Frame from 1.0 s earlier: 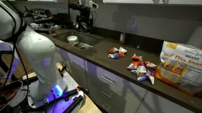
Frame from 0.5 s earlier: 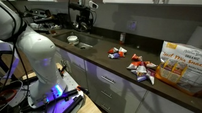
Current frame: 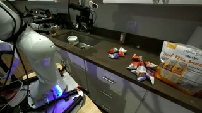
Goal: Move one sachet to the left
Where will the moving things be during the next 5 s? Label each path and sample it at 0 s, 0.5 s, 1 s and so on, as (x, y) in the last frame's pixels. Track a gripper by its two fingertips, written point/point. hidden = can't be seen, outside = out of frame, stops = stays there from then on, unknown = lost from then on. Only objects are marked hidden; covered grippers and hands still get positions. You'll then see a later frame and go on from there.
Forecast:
orange and white sachet: (134, 65) (134, 65) (134, 65) (134, 65) (134, 65) (134, 65) (134, 65) (134, 65) (134, 65) (130, 60) (123, 51)
gripper: (88, 32)/(80, 29) (98, 33)/(90, 30) (119, 39)/(110, 37) (132, 46)/(122, 45) (137, 60)/(127, 58) (135, 66)/(126, 63) (134, 63)/(126, 59) (136, 62)/(128, 60) (139, 64)/(131, 63) (136, 64)/(133, 64) (131, 53)/(129, 53)

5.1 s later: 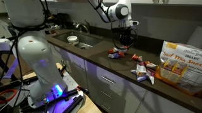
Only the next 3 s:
orange and white sachet: (122, 49) (114, 46) (106, 44) (107, 43) (110, 43) (110, 44) (111, 50)
gripper: (128, 50)/(126, 50) (115, 45)/(113, 45) (109, 44)/(108, 43) (111, 45)/(107, 42) (114, 42)/(107, 39) (113, 42)/(106, 40) (113, 38)/(105, 39)

